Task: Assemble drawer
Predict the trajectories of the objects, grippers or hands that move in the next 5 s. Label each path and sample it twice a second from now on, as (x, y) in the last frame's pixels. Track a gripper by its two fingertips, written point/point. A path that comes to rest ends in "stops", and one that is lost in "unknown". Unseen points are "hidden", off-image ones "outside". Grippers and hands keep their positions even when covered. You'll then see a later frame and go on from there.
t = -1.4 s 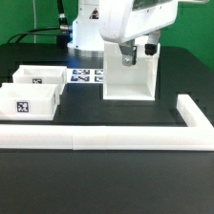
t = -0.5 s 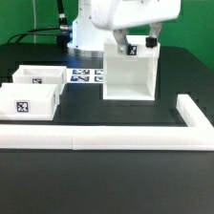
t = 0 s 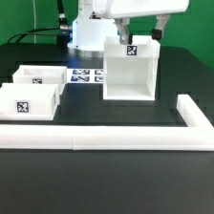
white drawer housing: (131, 68) (131, 68) (131, 68) (131, 68) (131, 68) (128, 68) (128, 68) (126, 76) (130, 87) (134, 91) (142, 85)
gripper: (129, 43)/(154, 39) (132, 34)/(162, 34) (130, 35)/(161, 35) (134, 43)/(164, 43) (144, 47)/(161, 47) (151, 47)/(153, 47) (151, 47)/(153, 47) (150, 53)/(152, 53) (158, 63)/(160, 63) (165, 66)/(168, 66) (176, 65)/(178, 65)

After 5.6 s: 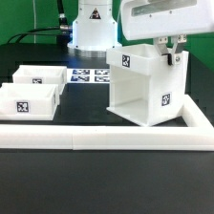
white drawer housing: (147, 84) (152, 85) (158, 86) (171, 94) stops
gripper: (170, 64)/(172, 64) (161, 65)/(163, 65) (168, 69)/(169, 69) (179, 81)/(181, 81) (177, 80)/(183, 82) (175, 78)/(188, 82) (161, 58)/(186, 58) (153, 54)/(186, 51) (131, 47)/(174, 42) (85, 56)/(126, 52) (63, 61)/(103, 58)

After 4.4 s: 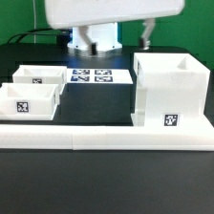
white drawer with knob: (27, 102) (27, 102) (27, 102) (27, 102) (27, 102) (27, 102) (28, 101) (28, 101) (33, 93) (38, 96) (42, 99)
gripper: (98, 53)/(139, 49) (63, 61)/(102, 58) (50, 71)/(87, 69) (36, 89)/(70, 89) (41, 103)/(75, 103) (42, 103)/(68, 104) (53, 104)/(57, 104) (54, 104)/(56, 104) (58, 94)/(61, 94) (61, 96)/(63, 96) (59, 96)/(61, 95)

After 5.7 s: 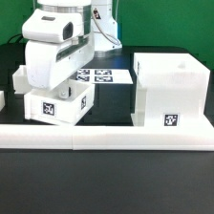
white drawer with knob: (59, 102) (69, 104) (73, 107) (77, 108) (87, 109) (94, 110) (94, 110) (100, 112) (105, 114) (108, 115) (108, 116)
gripper: (64, 95)/(65, 94) (65, 96)/(66, 95) (66, 98)/(66, 97) (69, 101)/(69, 100) (78, 103)/(78, 102) (89, 105)/(89, 104) (95, 105)/(95, 104) (98, 105)/(98, 104) (104, 107)/(105, 106) stops

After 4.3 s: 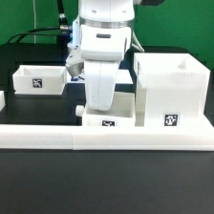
white drawer with knob: (108, 115) (108, 115) (109, 116) (110, 116) (114, 115) (116, 114) (117, 115) (117, 115) (118, 115) (120, 116) (121, 115)
gripper: (103, 108)/(103, 107) (104, 107)/(105, 106) (103, 107)/(103, 106) (103, 108)/(103, 107) (104, 110)/(104, 109) (107, 110)/(107, 109) (108, 110)/(108, 109) (108, 111)/(108, 110) (105, 111)/(105, 110) (107, 111)/(107, 110) (110, 111)/(110, 111)

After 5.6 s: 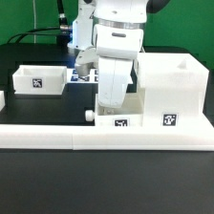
white drawer with knob: (120, 116) (120, 116) (120, 116) (120, 116) (120, 116) (120, 116) (120, 116) (126, 115) (132, 115) (134, 115) (136, 115)
gripper: (108, 111)/(108, 108) (104, 97)/(106, 84) (81, 82)/(83, 69) (61, 93)/(63, 77) (57, 105)/(62, 87) (74, 108)/(71, 90) (78, 113)/(78, 93) (100, 116)/(98, 95) (100, 116)/(100, 95) (103, 115)/(101, 95) (101, 115)/(101, 94)

